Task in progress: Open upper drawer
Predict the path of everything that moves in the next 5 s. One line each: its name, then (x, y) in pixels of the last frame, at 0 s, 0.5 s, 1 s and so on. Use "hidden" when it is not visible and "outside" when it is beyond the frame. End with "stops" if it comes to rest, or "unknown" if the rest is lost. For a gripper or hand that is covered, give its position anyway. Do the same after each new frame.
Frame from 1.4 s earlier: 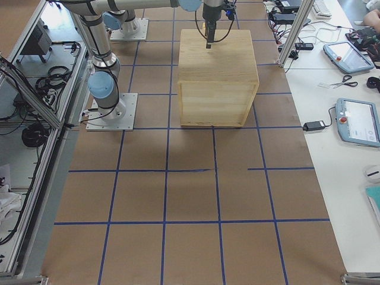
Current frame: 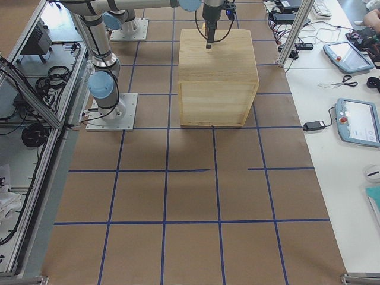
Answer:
wooden upper drawer: hidden hidden hidden (216, 41) (215, 38) (215, 34) stops

